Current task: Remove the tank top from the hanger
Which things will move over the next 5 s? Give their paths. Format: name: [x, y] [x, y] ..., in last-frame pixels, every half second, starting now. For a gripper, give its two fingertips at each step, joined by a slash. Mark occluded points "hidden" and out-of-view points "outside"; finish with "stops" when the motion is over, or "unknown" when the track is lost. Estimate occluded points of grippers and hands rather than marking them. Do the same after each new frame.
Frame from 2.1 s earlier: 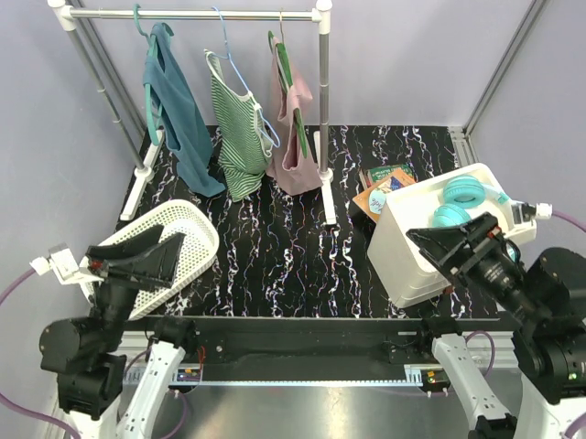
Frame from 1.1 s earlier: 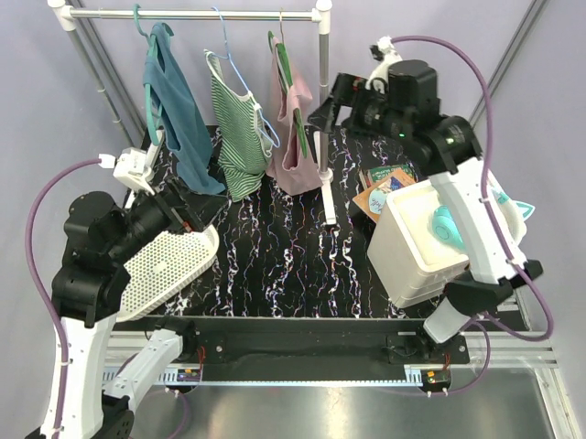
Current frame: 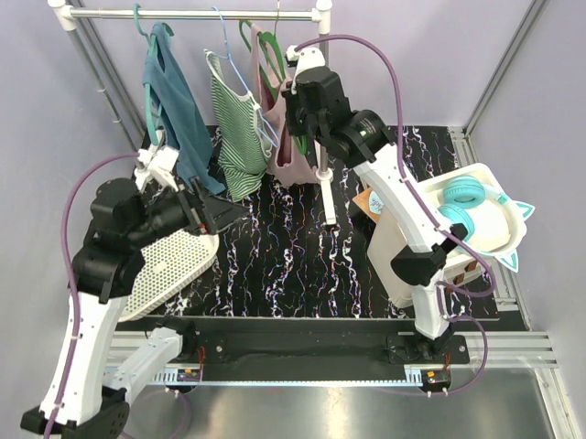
pink tank top: [286, 122] [306, 153] [336, 217] [336, 252] [336, 255] [335, 256] [334, 254] [334, 250] [332, 250] [333, 264] [334, 265]
green hanger: [276, 79] [316, 118] [349, 190] [362, 226] [363, 231] [363, 236] [360, 238] [358, 220] [355, 195] [347, 186] [345, 182]
robot's left gripper: [229, 208]/[248, 208] [292, 239]/[313, 250] [293, 192]/[325, 204] [292, 180]/[319, 188] [293, 185]/[308, 189] [303, 188]/[303, 188] [260, 176]/[260, 176] [253, 184]/[253, 184] [261, 185]/[280, 185] [337, 176]/[347, 177] [358, 169]/[370, 167]
robot's right gripper: [291, 114]/[291, 114] [337, 149]/[337, 149] [374, 239]/[374, 239] [377, 260]/[377, 260] [374, 265]/[374, 265] [379, 270]/[379, 270] [385, 287]/[385, 287] [388, 270]/[388, 270] [374, 234]/[374, 234] [362, 226]/[362, 226] [362, 224]/[362, 224]

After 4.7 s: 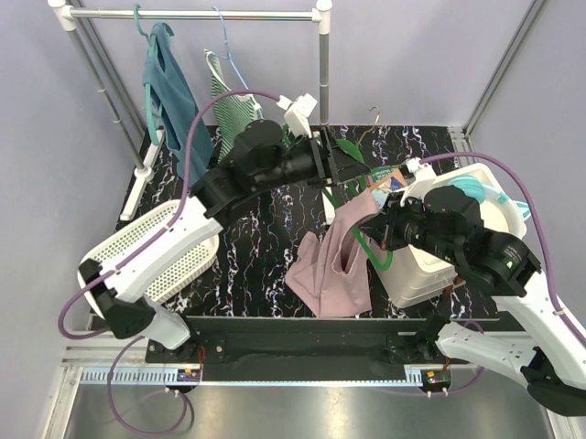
pink tank top: [333, 265] [334, 264] [334, 262] [331, 260] [331, 264] [329, 268] [326, 270] stops
green hanger: [346, 185] [345, 181] [341, 168] [323, 131] [304, 114] [301, 96] [293, 105] [296, 132] [321, 154] [354, 157] [334, 143]
robot's left gripper: [356, 170]/[368, 169] [364, 164]/[371, 163] [366, 161]/[371, 160] [355, 144]/[361, 147] [341, 121]/[348, 124] [334, 128]/[340, 131] [329, 128]/[335, 133] [327, 127]/[332, 126] [342, 136]/[346, 133] [299, 156]/[317, 155] [242, 215]/[262, 211]
robot's right gripper: [362, 225]/[362, 225] [363, 221]/[363, 221] [356, 218]/[360, 217] [355, 223]/[380, 217] [354, 220]/[381, 213] [347, 224]/[370, 215] [344, 226]/[365, 218] [343, 223]/[357, 216] [359, 220]/[359, 220] [402, 227]/[402, 227] [367, 204]/[367, 204]

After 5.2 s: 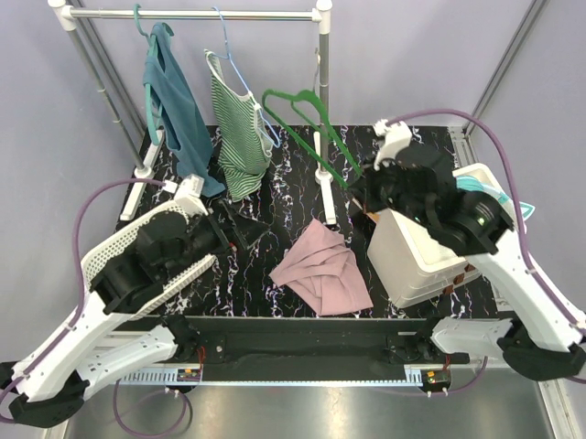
pink tank top: [323, 272] [323, 272] [323, 272] [323, 272] [323, 272] [321, 274] [307, 274] [220, 240] [162, 246] [157, 269] [157, 269]
green hanger: [314, 134] [275, 78] [284, 83] [300, 87] [312, 86] [316, 89] [311, 85] [310, 89] [315, 83] [309, 89] [313, 85]
robot's left gripper: [247, 231]/[268, 226] [258, 230]/[285, 233] [245, 239]/[273, 245] [240, 251]/[267, 254] [262, 259]/[291, 263] [305, 276]/[333, 285] [298, 280]/[298, 280] [200, 218]/[200, 218] [138, 229]/[143, 227] [157, 192]/[176, 165] [223, 78]/[237, 67]
robot's right gripper: [352, 186]/[352, 186] [313, 130]/[313, 130] [309, 134]/[309, 134] [322, 142]/[330, 142] [353, 186]/[387, 183] [423, 233]/[452, 231] [407, 233]/[438, 232] [360, 218]/[391, 212] [354, 220]/[384, 212] [353, 220]/[383, 213] [344, 212]/[375, 205]

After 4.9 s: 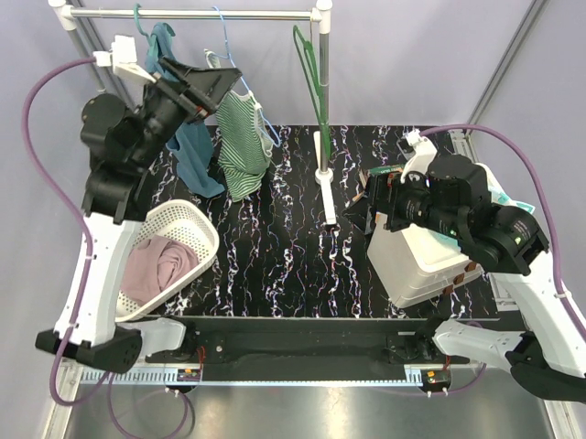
green-and-white striped tank top: [240, 135] [240, 135] [240, 135] [239, 132] [239, 126] [251, 156] [258, 196] [256, 204] [257, 207] [257, 208] [260, 221]
light blue wire hanger: [242, 93] [242, 93] [242, 93] [241, 88] [241, 81] [240, 121] [242, 174] [241, 183] [240, 182] [245, 185] [273, 206]
robot's left gripper: [220, 80]/[235, 69] [227, 82]/[243, 68] [232, 87]/[241, 78] [240, 73]/[243, 70] [243, 62]/[243, 62] [242, 104]/[242, 104] [248, 166]/[248, 166] [245, 167]/[245, 167] [243, 165]/[243, 165] [249, 171]/[249, 171] [224, 178]/[245, 172]
robot's right gripper: [344, 212]/[375, 206] [348, 207]/[380, 201] [354, 204]/[386, 198] [362, 202]/[396, 197] [365, 200]/[398, 196] [366, 205]/[398, 199] [335, 233]/[362, 223] [269, 239]/[298, 224] [242, 219]/[269, 206] [251, 218]/[251, 217] [281, 238]/[281, 238]

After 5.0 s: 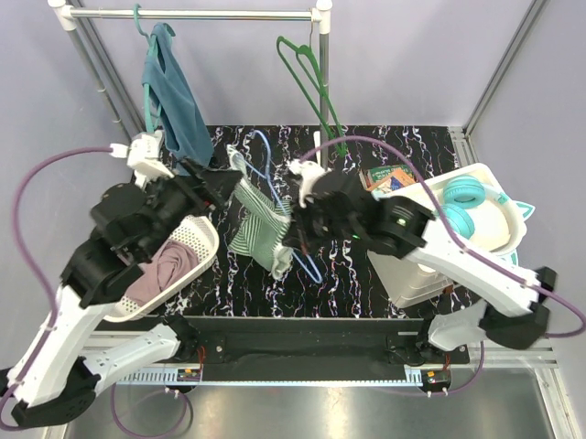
green-and-white striped tank top: [260, 222] [286, 232] [294, 238] [296, 238] [299, 234] [303, 231] [295, 236] [293, 238] [292, 240] [294, 246] [297, 258]
light blue wire hanger: [276, 208] [317, 215] [327, 222] [330, 224] [332, 218] [317, 166] [291, 154] [281, 153] [268, 140] [256, 106] [267, 134]
robot's left gripper: [220, 177]/[241, 172] [230, 171]/[253, 172] [253, 173]/[272, 176] [268, 171]/[268, 171] [258, 160]/[258, 160] [254, 163]/[254, 163] [243, 163]/[254, 161] [270, 136]/[282, 131] [287, 123]/[287, 123] [284, 101]/[284, 101] [282, 108]/[282, 108]
robot's right gripper: [286, 240]/[286, 240] [332, 258]/[332, 258] [340, 265]/[340, 265] [341, 267]/[341, 267] [351, 270]/[351, 270] [333, 213]/[333, 213] [305, 190]/[305, 190] [287, 189]/[287, 189] [285, 184]/[288, 182] [284, 182]/[314, 167] [303, 199]/[326, 184]

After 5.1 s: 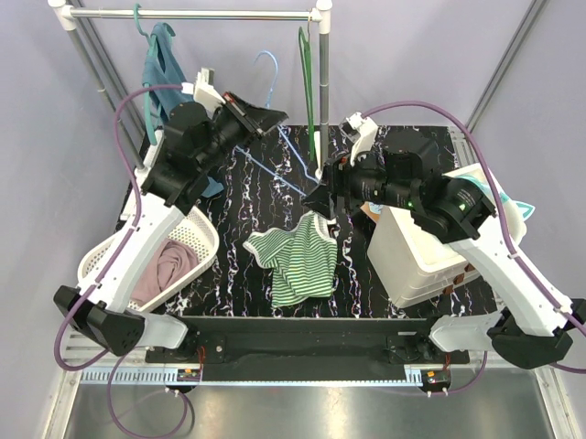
green hanger: [307, 88] [311, 87] [309, 88] [313, 88] [312, 86] [310, 77] [312, 89] [314, 86] [317, 88] [311, 87] [320, 90]
green-and-white striped tank top: [298, 259] [298, 258] [298, 258] [298, 258] [298, 258] [298, 258] [298, 258] [297, 258] [288, 252] [221, 202] [171, 258]
light blue wire hanger: [268, 137] [274, 157] [280, 137] [279, 91] [282, 76] [298, 84] [302, 90] stops
robot's left gripper: [284, 114]/[284, 114] [294, 134]/[294, 134] [266, 161]/[275, 150] [233, 193]/[245, 184] [227, 183]/[248, 179] [237, 201]/[259, 198] [266, 236]/[289, 236] [282, 265]/[305, 269] [291, 272]/[291, 272] [206, 202]/[206, 202] [169, 253]/[169, 253]
robot's right gripper: [303, 201]/[323, 189] [316, 222]/[316, 222] [322, 208]/[322, 208] [299, 156]/[299, 156] [295, 142]/[295, 142] [285, 151]/[313, 153] [316, 185]/[345, 180] [371, 223]/[392, 217] [369, 230]/[392, 227] [353, 227]/[380, 224] [335, 222]/[362, 217]

